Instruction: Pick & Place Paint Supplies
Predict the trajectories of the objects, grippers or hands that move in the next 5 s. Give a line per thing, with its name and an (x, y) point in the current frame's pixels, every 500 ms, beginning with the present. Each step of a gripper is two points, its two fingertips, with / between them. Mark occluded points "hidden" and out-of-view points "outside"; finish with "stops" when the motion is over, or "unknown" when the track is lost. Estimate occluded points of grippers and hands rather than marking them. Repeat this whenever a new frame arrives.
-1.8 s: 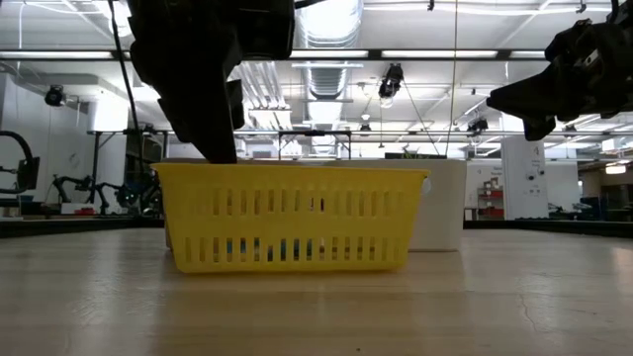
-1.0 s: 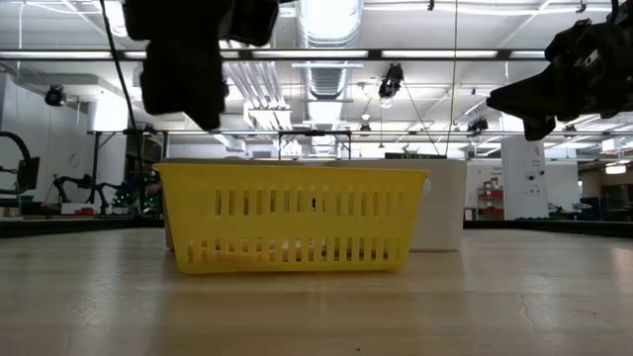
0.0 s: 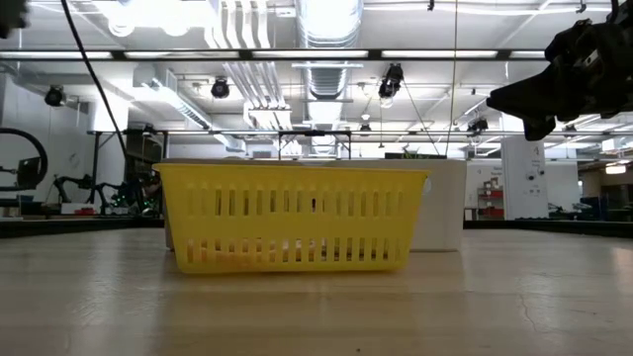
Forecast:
red scissors: hidden hidden hidden hidden hidden hidden hidden (177, 51) (250, 101) (279, 173) (265, 205)
robot's left gripper: outside outside outside outside outside outside outside (153, 80)/(154, 78) (222, 128)/(224, 126) (236, 181)/(237, 180) (226, 191)/(231, 188)

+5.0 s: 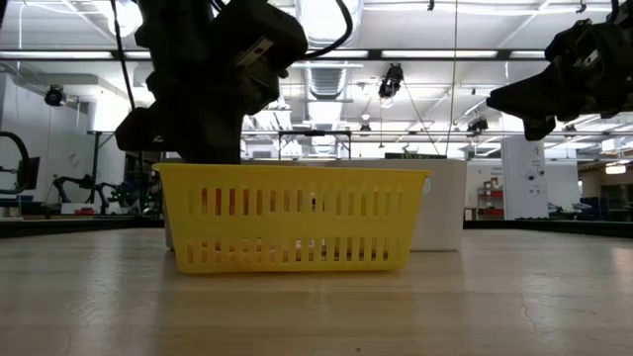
red scissors: (265, 205) (268, 242) (269, 249) stops
robot's left gripper: (226, 191)/(231, 188) (222, 193)/(236, 184) (169, 122)/(183, 112) outside/(21, 102) outside outside outside outside outside outside outside

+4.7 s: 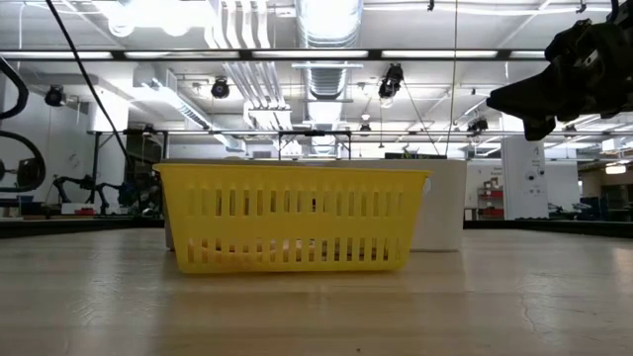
yellow plastic basket: (292, 217) (292, 217) (292, 217) (292, 217) (292, 217) (292, 217) (291, 217) (279, 217) stops
green scissors: hidden hidden hidden hidden hidden (201, 77) (260, 119) (273, 178) (283, 204) (293, 230) (297, 240)
robot's left gripper: outside outside outside outside (107, 99)/(107, 99) (230, 35)/(230, 35) (295, 78)/(295, 78) (300, 150)/(300, 150) (300, 155)/(304, 148) (237, 116)/(243, 108) (52, 83)/(65, 79)

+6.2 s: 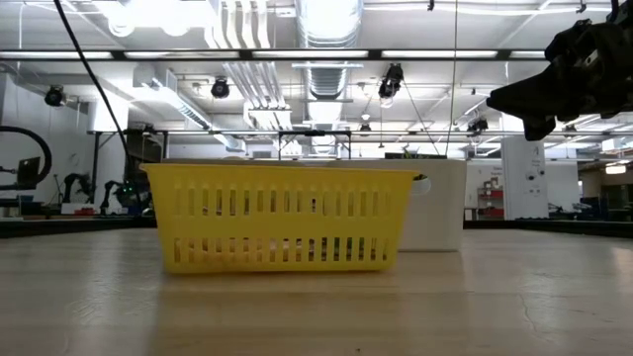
pink scissors: hidden hidden hidden hidden hidden hidden (123, 94) (175, 123) (228, 152) (257, 173) (257, 174)
robot's left gripper: outside outside outside outside outside outside (162, 42)/(162, 41) (233, 9)/(233, 8) (238, 118)/(237, 117) (213, 169)/(212, 168) (223, 163)/(223, 163)

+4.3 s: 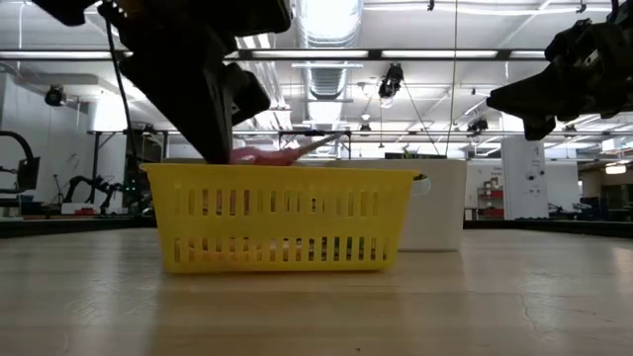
pink scissors: (259, 170) (255, 175) (257, 182) (253, 214) stops
robot's left gripper: (224, 158)/(223, 158) (222, 164)/(221, 163) (230, 161)/(227, 160) (234, 165)/(222, 157) (256, 123)/(249, 111) (343, 3)/outside outside outside (158, 6)/(158, 5) (163, 48)/(163, 48) (170, 99)/(170, 99)

